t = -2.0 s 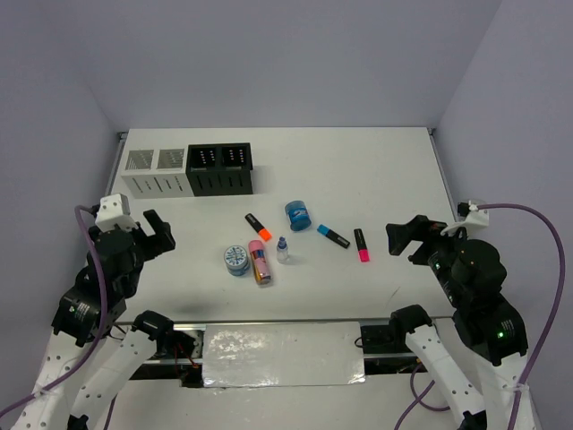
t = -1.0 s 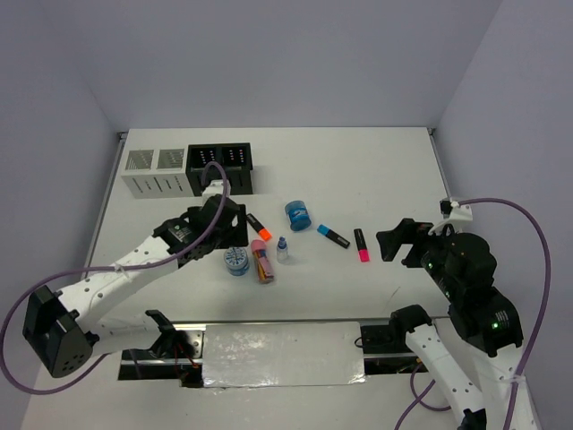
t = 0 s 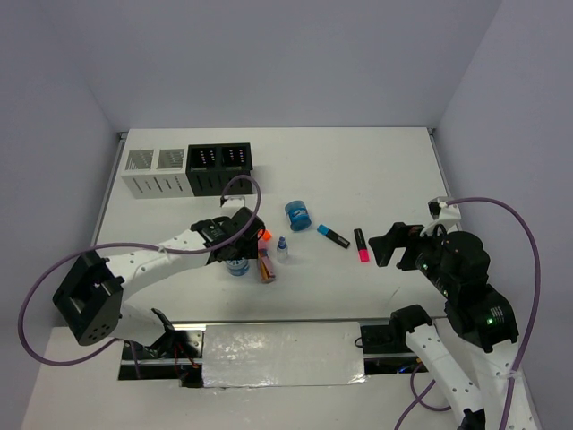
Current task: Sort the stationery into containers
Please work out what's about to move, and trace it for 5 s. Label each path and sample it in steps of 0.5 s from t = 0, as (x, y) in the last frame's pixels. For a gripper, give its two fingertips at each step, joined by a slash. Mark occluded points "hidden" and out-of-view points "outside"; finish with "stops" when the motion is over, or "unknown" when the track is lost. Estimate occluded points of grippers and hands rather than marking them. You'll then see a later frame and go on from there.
blue jar with patterned lid: (236, 260) (223, 242) (185, 184) (154, 156) (146, 153) (137, 156) (140, 160) (141, 166) (141, 166) hidden hidden
robot's left gripper: (219, 250)/(249, 249) (221, 257)/(245, 256) (172, 187)/(196, 175) (136, 154)/(156, 139) (129, 154)/(148, 139) (119, 156)/(138, 141) (124, 162)/(143, 147) (120, 159)/(144, 141) (143, 141)/(173, 126) (153, 205)/(186, 196) (159, 221)/(190, 212)
robot's right gripper: (370, 236)/(401, 235) (369, 236)/(400, 235) (357, 238)/(384, 235) (347, 239)/(372, 235) (346, 240)/(370, 236) (344, 238)/(368, 234) (343, 239)/(367, 234) (343, 239)/(367, 234) (326, 234)/(353, 233) (299, 214)/(326, 210) (290, 221)/(314, 215)

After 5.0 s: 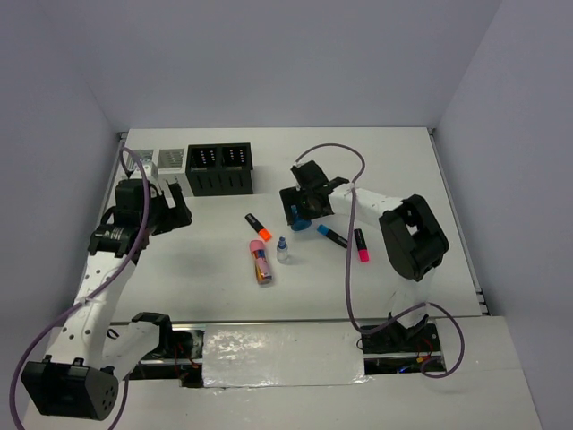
blue jar with patterned lid: (298, 215) (295, 216) (297, 190) (298, 186) (296, 199) (295, 196) (283, 187) (183, 147) (136, 156) (135, 150) (137, 150)
robot's left gripper: (159, 221)/(190, 212) (164, 219)/(194, 211) (185, 208)/(211, 200) (267, 182)/(287, 182) (280, 184)/(300, 183) (285, 187)/(303, 187) (285, 182)/(301, 183) (167, 137)/(191, 126) (115, 153)/(136, 138) (116, 149)/(136, 135) (119, 148)/(138, 133)
robot's right gripper: (290, 221)/(314, 215) (292, 226)/(311, 221) (293, 206)/(314, 200) (293, 208)/(311, 197) (290, 216)/(306, 204) (289, 214)/(306, 202) (285, 211)/(307, 196) (310, 211)/(336, 202) (311, 219)/(336, 207) (310, 223)/(334, 210) (309, 224)/(333, 210)

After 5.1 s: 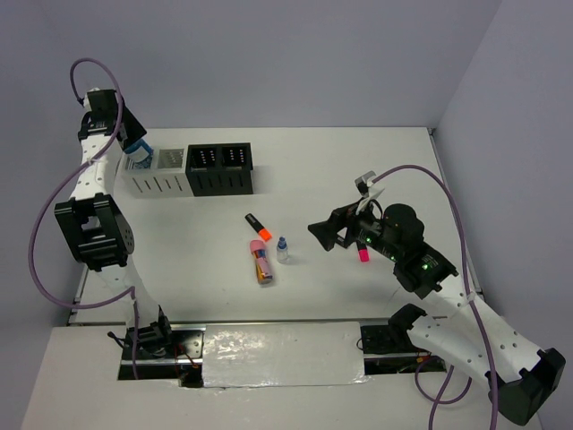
small clear bottle with blue cap: (282, 250) (282, 250) (282, 250) (282, 250) (282, 250) (282, 250) (282, 250) (282, 250) (281, 249) (256, 221) (168, 131)
robot's left gripper: (119, 148)/(139, 133) (118, 152)/(137, 139) (117, 157)/(141, 140) (110, 142)/(137, 123) (220, 166)/(253, 166) (274, 221)/(304, 233) (276, 231)/(300, 240) (274, 234)/(296, 242) (278, 240)/(285, 243) (258, 208)/(267, 209) (150, 113)/(159, 109)
robot's right gripper: (309, 224)/(333, 210) (308, 225)/(332, 210) (307, 226)/(331, 212) (305, 226)/(328, 212) (328, 214)/(356, 207) (352, 214)/(383, 210) (348, 217)/(379, 212) (346, 219)/(377, 213) (345, 221)/(375, 215) (344, 221)/(375, 215) (338, 219)/(368, 212)

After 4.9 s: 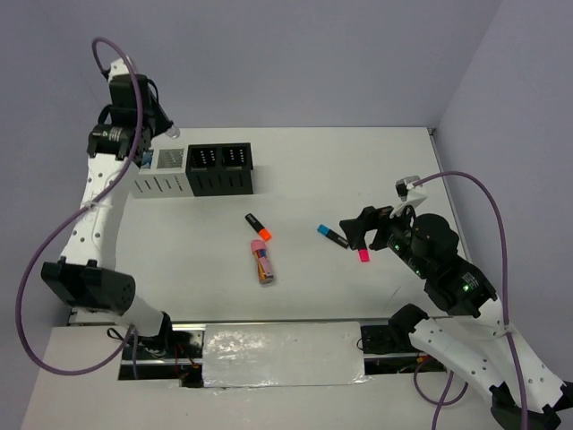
small clear bottle with blue cap: (168, 128) (169, 142) (169, 154) (168, 162) (170, 165) (171, 165) (171, 165) (171, 165) (171, 165) (171, 165) hidden
pink-capped tube of pens: (262, 262) (262, 262) (262, 262) (262, 262) (262, 262) (263, 262) (259, 259) (253, 247) (254, 237) (254, 229) (210, 155)
robot's left gripper: (156, 122)/(165, 117) (153, 132)/(161, 128) (159, 146)/(168, 143) (151, 155)/(179, 144) (136, 163)/(169, 150) (156, 210)/(187, 200) (180, 208)/(205, 200) (237, 211)/(251, 217) (255, 220)/(264, 226) (255, 210)/(264, 214) (194, 136)/(212, 132)
robot's right gripper: (340, 219)/(369, 213) (334, 219)/(364, 212) (331, 221)/(359, 214) (314, 231)/(342, 224) (273, 260)/(301, 250) (256, 270)/(277, 260) (258, 280)/(273, 271) (245, 261)/(256, 249) (246, 259)/(257, 246) (248, 254)/(269, 232) (290, 237)/(316, 219)

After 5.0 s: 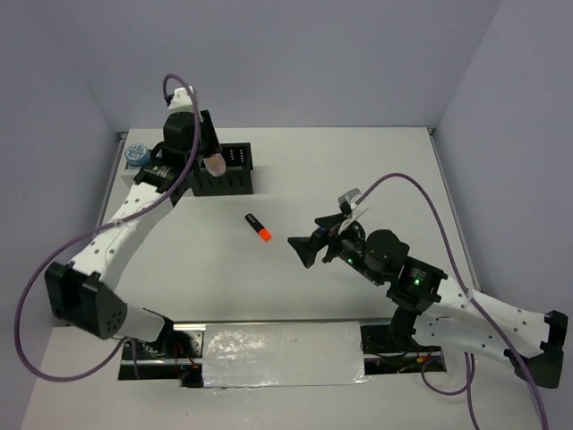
pink-capped tube of pens: (210, 156) (202, 142) hidden (201, 165) (201, 165) (201, 165) (201, 165) (201, 165) (201, 165) hidden hidden
orange-capped black highlighter: (258, 227) (258, 227) (258, 227) (258, 227) hidden (258, 227) (269, 244) (261, 236) (251, 211) (237, 152) (232, 159)
robot's left gripper: (196, 137)/(215, 133) (183, 119)/(201, 116) (186, 130)/(203, 127) (174, 132)/(205, 124) (177, 181)/(208, 174) (176, 214)/(207, 213) (210, 224)/(233, 220) (242, 217)/(256, 212) (249, 192)/(252, 192) (231, 126)/(235, 125) (212, 131)/(240, 127)
robot's right gripper: (288, 236)/(314, 219) (295, 245)/(320, 226) (291, 247)/(317, 228) (272, 254)/(298, 237) (253, 244)/(275, 228) (263, 233)/(268, 228) (270, 252)/(277, 247) (254, 242)/(261, 237) (262, 239)/(287, 224) (294, 225)/(321, 218) (299, 228)/(326, 222)

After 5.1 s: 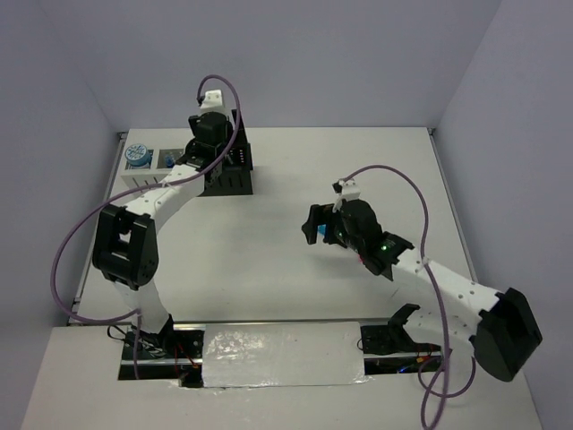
pink-capped black highlighter: (362, 245) (362, 245) (362, 245) (365, 245) (352, 226) (304, 231) (293, 216) (270, 168) (246, 153) (237, 157) (237, 163)
robot's left gripper: (211, 133)/(240, 129) (182, 169)/(213, 157) (188, 206)/(219, 200) (191, 207)/(222, 202) (240, 207)/(262, 206) (288, 204)/(306, 203) (296, 208)/(300, 207) (256, 130)/(262, 129) (226, 119)/(231, 118) (210, 135)/(239, 130) (178, 145)/(211, 134)
robot's right gripper: (304, 226)/(331, 221) (342, 226)/(371, 233) (358, 241)/(379, 247) (360, 252)/(371, 254) (350, 231)/(359, 232) (299, 238)/(306, 235) (286, 236)/(299, 230) (318, 224)/(347, 222) (313, 233)/(341, 228) (315, 226)/(343, 220) (323, 237)/(347, 230)

